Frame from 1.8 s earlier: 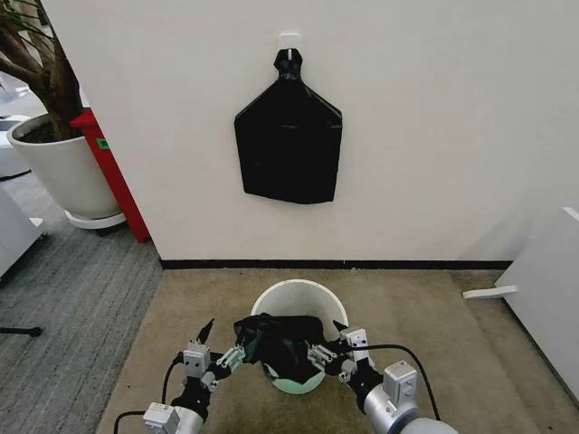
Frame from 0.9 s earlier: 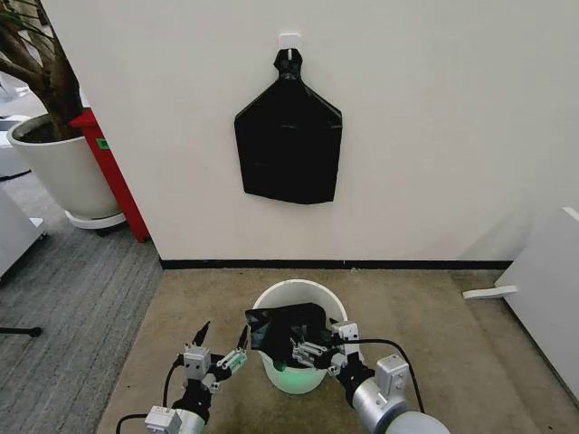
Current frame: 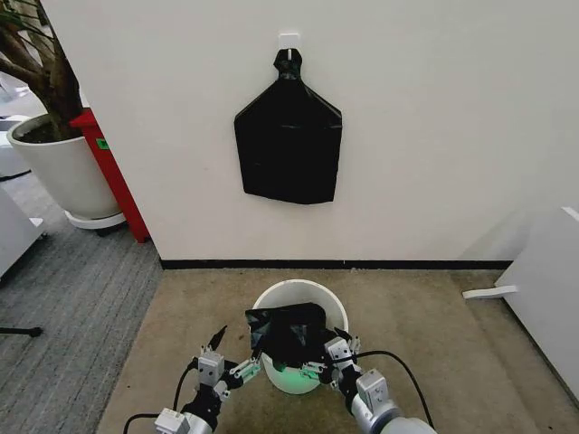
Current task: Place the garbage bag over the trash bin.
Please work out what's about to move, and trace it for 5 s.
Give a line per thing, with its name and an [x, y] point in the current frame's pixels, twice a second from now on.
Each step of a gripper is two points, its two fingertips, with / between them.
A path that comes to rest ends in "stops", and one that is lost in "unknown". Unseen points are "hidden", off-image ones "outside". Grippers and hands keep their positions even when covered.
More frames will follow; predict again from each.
black garbage bag: [288, 335] [289, 336] [289, 340] [288, 344] [288, 348] [287, 348] [287, 347] [287, 348] [287, 351] stops
robot's left gripper: [226, 330]/[259, 338] [240, 337]/[258, 342] [239, 339]/[239, 339] [238, 342]/[238, 342] [237, 354]/[238, 354] [234, 354]/[235, 354] [233, 348]/[233, 348] [231, 343]/[231, 343] [227, 342]/[229, 342] [215, 332]/[238, 335] [206, 328]/[242, 332]
robot's right gripper: [330, 329]/[297, 347] [318, 337]/[299, 347] [311, 341]/[311, 341] [317, 344]/[317, 344] [327, 365]/[327, 365] [335, 370]/[335, 370] [335, 357]/[334, 357] [335, 355]/[335, 355] [338, 358]/[338, 358] [340, 364]/[320, 374] [352, 342]/[316, 360]

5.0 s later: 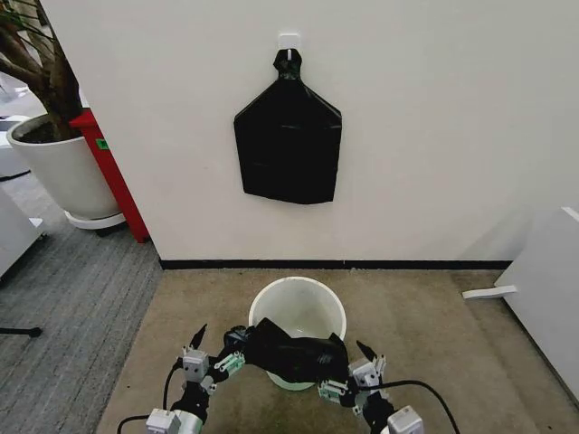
black garbage bag: [289, 354] [286, 352] [286, 353] [288, 357] [291, 364] [290, 364] [289, 364] [289, 364] [287, 366] [272, 371] [250, 354]
white trash bin: [297, 333] [297, 333] [297, 333] [297, 333] [297, 333] [297, 333] [297, 333] [297, 333] [296, 334] [288, 334] [282, 325]
robot's left gripper: [206, 328]/[242, 332] [197, 321]/[233, 323] [201, 329]/[238, 333] [189, 312]/[229, 314] [188, 317]/[227, 318] [138, 294]/[184, 287] [77, 288]/[128, 277] [94, 291]/[142, 282] [115, 296]/[159, 288] [123, 298]/[167, 289] [134, 299]/[177, 292]
robot's right gripper: [352, 342]/[316, 360] [349, 332]/[313, 349] [343, 341]/[305, 360] [349, 305]/[310, 323] [344, 290]/[307, 309] [329, 271]/[302, 295] [314, 268]/[302, 297] [306, 271]/[296, 300] [304, 286]/[299, 300] [306, 291]/[302, 298] [302, 310]/[302, 310]

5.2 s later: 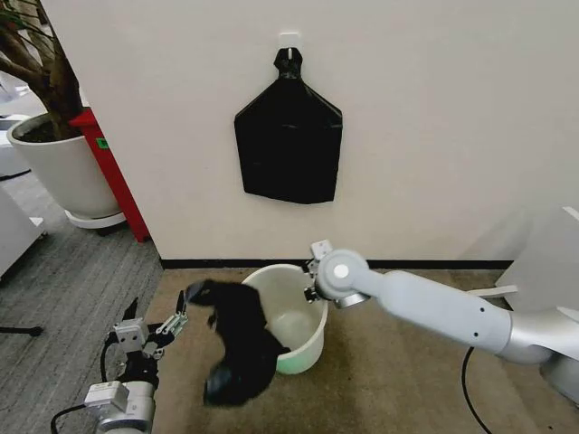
black garbage bag: [239, 342] [254, 345] [263, 348] stops
white trash bin: [281, 318] [302, 333] [316, 346] [313, 350] stops
robot's left gripper: [136, 301]/[179, 293] [141, 301]/[183, 293] [148, 305]/[189, 298] [153, 305]/[194, 299] [163, 306]/[202, 301] [202, 313]/[233, 307] [209, 322]/[239, 319] [218, 342]/[248, 339] [227, 328]/[255, 326] [232, 317]/[258, 314] [242, 318]/[266, 315]
robot's right gripper: [311, 297]/[311, 297] [343, 311]/[343, 311] [350, 327]/[350, 327] [347, 341]/[347, 341] [358, 303]/[343, 302] [333, 250]/[297, 255] [334, 252]/[298, 258] [329, 254]/[294, 259] [329, 259]/[294, 266] [327, 258]/[293, 266] [323, 258]/[289, 266]

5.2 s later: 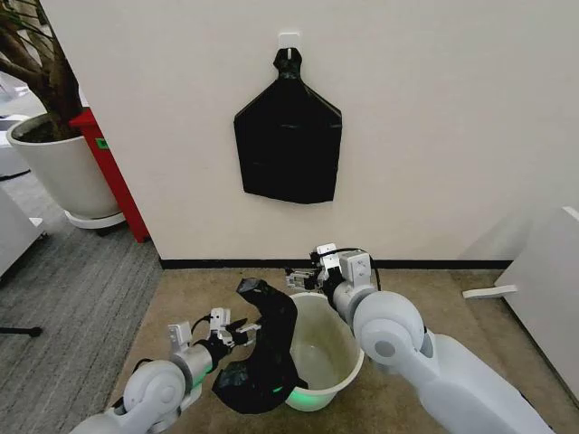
black garbage bag: [261, 351] [260, 354] [257, 352] [256, 343] [245, 325] stops
white trash bin: [314, 351] [310, 350] [303, 348] [299, 342] [287, 319] [284, 313] [287, 314] [284, 313] stops
robot's left gripper: [247, 321]/[270, 319] [259, 325]/[273, 325] [264, 330]/[266, 330] [258, 314]/[259, 314] [246, 296]/[247, 296] [243, 294]/[244, 294] [244, 294]/[245, 294] [242, 294]/[243, 294] [240, 294]/[241, 293] [239, 294]/[240, 294] [238, 298]/[240, 298]
robot's right gripper: [323, 258]/[288, 267] [321, 259]/[286, 268] [318, 255]/[283, 265] [312, 256]/[278, 266] [283, 266]/[247, 269] [272, 286]/[236, 293] [269, 290]/[241, 297] [260, 290]/[247, 293] [246, 295]/[246, 295] [258, 281]/[258, 281] [264, 282]/[263, 282]

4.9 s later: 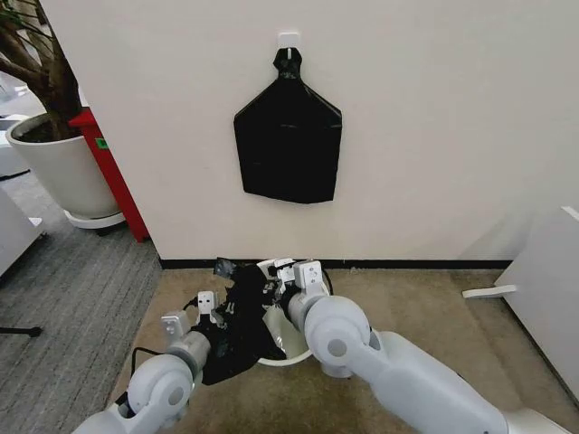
robot's right gripper: [265, 282]/[265, 282] [252, 290]/[232, 293] [263, 297]/[227, 304] [252, 294]/[231, 298] [241, 304]/[240, 304] [245, 301]/[245, 301] [258, 295]/[258, 295] [253, 297]/[253, 297] [251, 298]/[236, 302] [260, 295]/[226, 305] [265, 291]/[230, 301]

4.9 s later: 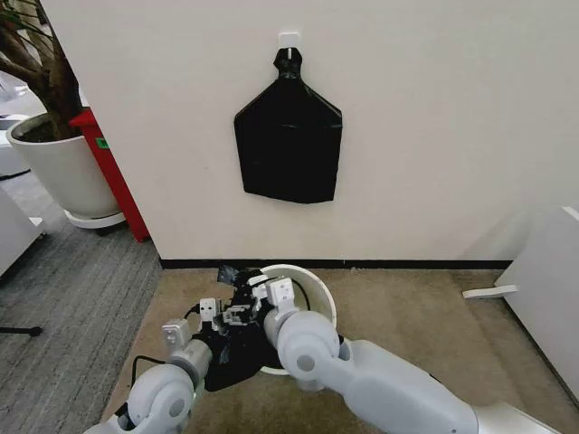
black garbage bag: [245, 329] [246, 331] [247, 332] [244, 331] [242, 330] [243, 329] [243, 327] [243, 325] [243, 324] [244, 321] [246, 317]
white trash bin: [285, 319] [285, 320] [287, 319] [281, 318] [277, 316] [280, 316] [281, 313] [281, 311] [280, 310] [276, 309] [269, 308]
robot's left gripper: [241, 300]/[242, 300] [241, 302]/[243, 302] [242, 301]/[243, 301] [240, 300]/[241, 300] [235, 300]/[236, 300] [237, 301]/[238, 301] [237, 297]/[239, 297] [236, 296]/[238, 296] [236, 296]/[237, 296] [235, 296]/[237, 296] [225, 295]/[226, 295]
robot's right gripper: [264, 293]/[229, 303] [270, 285]/[235, 294] [281, 286]/[248, 295] [292, 283]/[260, 291] [292, 278]/[259, 287] [273, 286]/[238, 296] [271, 298]/[246, 304] [255, 301]/[247, 303] [255, 297]/[254, 297] [269, 283]/[269, 283] [287, 271]/[287, 271]

